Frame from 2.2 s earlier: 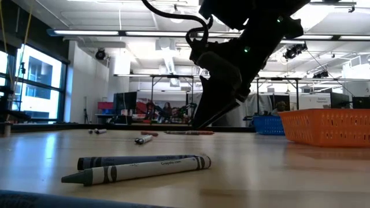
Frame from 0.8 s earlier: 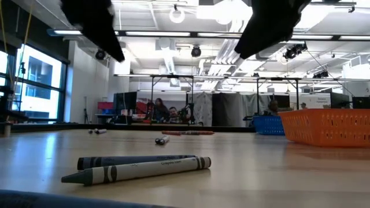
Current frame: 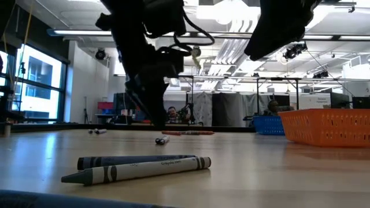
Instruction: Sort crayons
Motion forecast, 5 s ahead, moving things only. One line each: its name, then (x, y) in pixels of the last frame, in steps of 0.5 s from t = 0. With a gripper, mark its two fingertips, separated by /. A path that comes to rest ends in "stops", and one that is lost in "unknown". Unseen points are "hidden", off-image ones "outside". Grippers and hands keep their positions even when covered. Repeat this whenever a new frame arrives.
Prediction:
dark crayon with grey wrapper: (165, 140) (165, 140) (169, 140) (182, 142) (190, 143) (190, 143) (190, 143) (187, 120) (185, 102) hidden hidden
blue crayon: (160, 140) (160, 140) (154, 140) (132, 140) (102, 141) (79, 142) (75, 142) (73, 142) stops
robot's left gripper: (159, 126)/(163, 127) (160, 132)/(164, 133) (161, 131)/(165, 132) (159, 141)/(163, 143) (172, 111)/(172, 111) (182, 134)/(180, 136) (178, 154)/(177, 156) (174, 144)/(174, 144) (194, 56)/(194, 56) outside outside
robot's right gripper: (247, 55)/(252, 60) (247, 55)/(252, 61) (248, 55)/(252, 61) (248, 56)/(253, 61) (248, 56)/(253, 61) (248, 56)/(252, 61) (247, 56)/(252, 61) (258, 60)/(261, 64) (260, 45)/(265, 50) outside outside

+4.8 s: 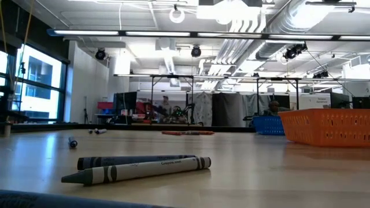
dark crayon with grey wrapper: hidden hidden hidden hidden hidden hidden (268, 46) (266, 52) (264, 62) (262, 71) (263, 77)
robot's left gripper: outside outside outside outside outside outside (115, 20)/(118, 19) (120, 32)/(125, 33) (122, 39)/(127, 40) (132, 37)/(137, 39) (130, 27)/(135, 28)
robot's right gripper: outside outside outside outside outside (238, 13)/(238, 13) (256, 29)/(256, 29) (269, 52)/(270, 52) (271, 60)/(271, 60) (265, 72)/(265, 72) (260, 77)/(260, 77)

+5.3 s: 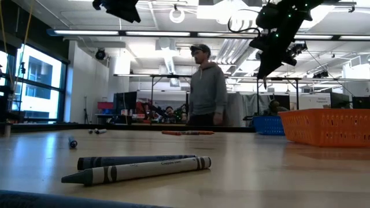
dark crayon with grey wrapper: (264, 78) (263, 78) (262, 77) (261, 77) (260, 76) (263, 77) (271, 101) hidden hidden hidden hidden
robot's left gripper: (134, 22)/(140, 22) (140, 20)/(146, 19) (156, 14)/(159, 9) (169, 40)/(172, 36) (183, 31)/(186, 27) (184, 21)/(185, 16) (180, 16)/(182, 11) (180, 15)/(182, 10) (179, 17)/(180, 13) (135, 62)/(135, 59) (100, 104)/(88, 103)
robot's right gripper: (260, 78)/(260, 78) (260, 77)/(260, 77) (253, 75)/(254, 75) (258, 77)/(258, 77) (255, 75)/(255, 75) (258, 75)/(258, 75) (268, 96)/(268, 96) (275, 110)/(276, 109) (267, 109)/(272, 109) (248, 78)/(253, 80) (229, 54)/(232, 58)

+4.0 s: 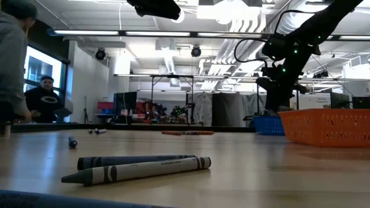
blue crayon: (72, 142) (72, 142) (72, 142) (72, 142) (73, 142) (76, 142) (101, 118) (154, 64) (176, 30) (196, 14) (211, 4)
robot's left gripper: (179, 17)/(180, 13) (135, 62)/(135, 59) (100, 104)/(88, 103) (78, 133)/(66, 134) (82, 145)/(69, 147) (74, 152)/(73, 152) (117, 126)/(117, 126) (163, 61)/(163, 61) (179, 31)/(179, 31) (197, 8)/(197, 8) outside
robot's right gripper: (267, 109)/(272, 109) (248, 78)/(253, 80) (229, 54)/(232, 58) (231, 55)/(234, 59) (232, 56)/(235, 60) (232, 56)/(235, 61) (239, 62)/(242, 66) (242, 71)/(245, 74) (219, 32)/(218, 40) (222, 0)/(218, 10) outside/(219, 8)

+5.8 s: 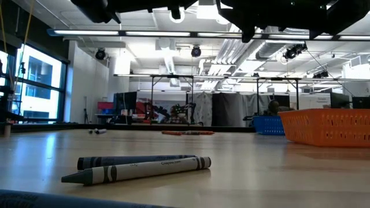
blue crayon: (218, 1) hidden hidden hidden (224, 24) (253, 47) (289, 76) (325, 106) hidden hidden hidden
robot's left gripper: outside outside outside outside (213, 7)/(216, 4) (206, 51)/(210, 49) (205, 56)/(209, 53) (204, 57)/(209, 54) (204, 57)/(209, 55) (175, 70)/(176, 69) (124, 89)/(115, 79)
robot's right gripper: (222, 1)/(219, 11) outside/(215, 8) (205, 7)/(204, 15) (204, 11)/(204, 12) (209, 25)/(209, 25) (261, 72)/(261, 72) (319, 101)/(320, 101) (343, 122)/(344, 122) (345, 123)/(348, 124) (276, 52)/(278, 54) (245, 73)/(247, 74)

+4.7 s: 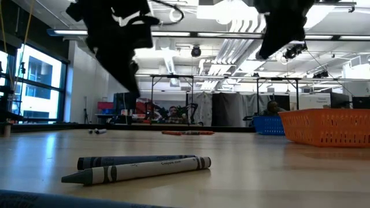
dark blue crayon: (140, 162) (140, 162) (140, 162) (140, 162) (140, 162) (140, 162) (140, 162) (140, 162) (144, 161) (156, 152) (165, 144)
robot's left gripper: (140, 97)/(137, 95) (117, 81)/(103, 69) (97, 96)/(73, 77) (117, 126)/(91, 109) (157, 104)/(140, 89) (171, 117)/(169, 110) (161, 137)/(160, 130) (134, 155)/(125, 153) (130, 176)/(121, 184) (124, 182)/(124, 182) (184, 98)/(184, 98)
robot's right gripper: (261, 57)/(263, 59) (244, 81)/(245, 83) (245, 58)/(246, 64) (266, 66)/(266, 71) (305, 79)/(302, 83) outside outside outside outside outside outside

